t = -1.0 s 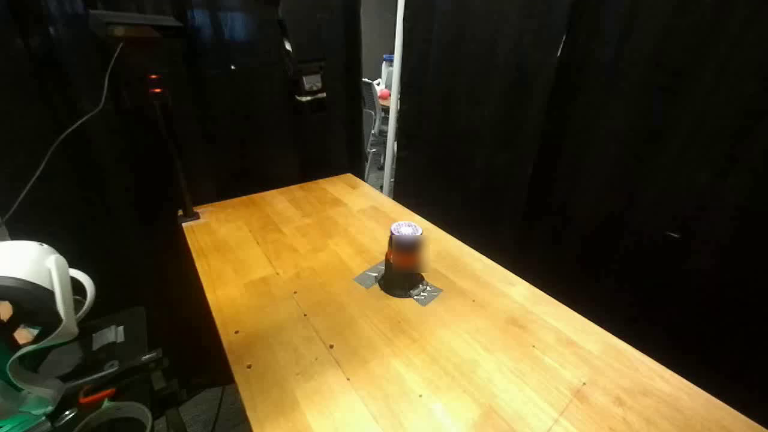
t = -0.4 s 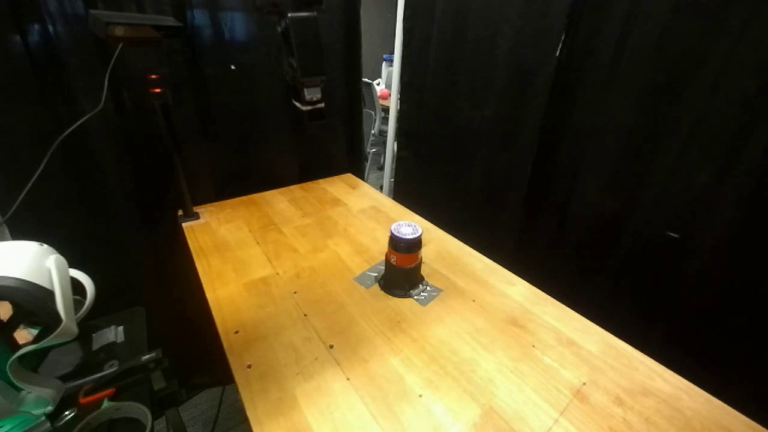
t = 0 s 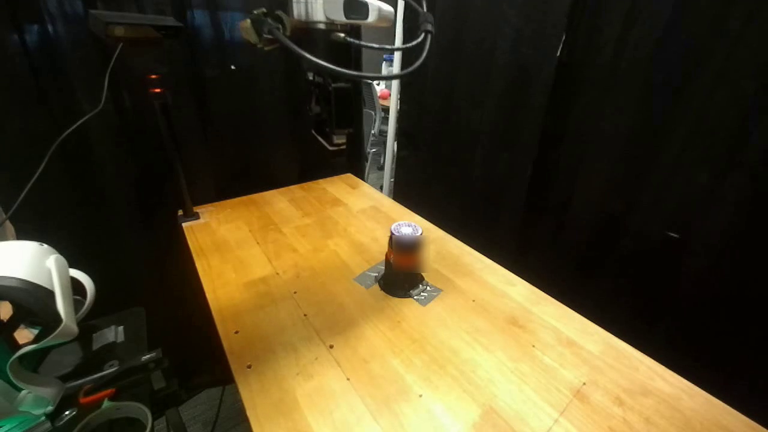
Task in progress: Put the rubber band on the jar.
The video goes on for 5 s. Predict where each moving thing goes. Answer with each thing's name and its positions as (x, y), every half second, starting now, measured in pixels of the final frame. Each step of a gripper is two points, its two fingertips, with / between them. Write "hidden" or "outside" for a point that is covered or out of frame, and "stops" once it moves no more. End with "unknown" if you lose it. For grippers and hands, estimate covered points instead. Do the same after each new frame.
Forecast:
thin rubber band: (329, 142) (376, 178) (397, 200) (412, 218) (412, 228) (409, 235) (406, 242) (404, 247) (402, 253) (402, 254) (393, 257)
gripper: (338, 156)/(322, 140) (391, 188)/(373, 171) (414, 214)/(396, 195) (425, 232)/(407, 212) (427, 246)/(410, 225) (419, 255)/(402, 234) (411, 256)/(395, 234) (402, 258)/(387, 233) (397, 260)/(385, 231) (394, 263)/(380, 229) (376, 282)/(361, 248)

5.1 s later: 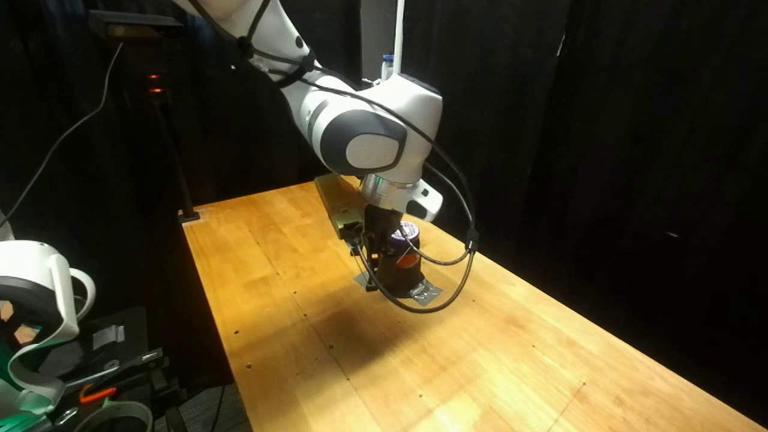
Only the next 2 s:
gripper: (370, 289)/(355, 256) (369, 301)/(356, 273) (372, 290)/(367, 278) (366, 255)/(365, 252) (384, 249)/(383, 243)

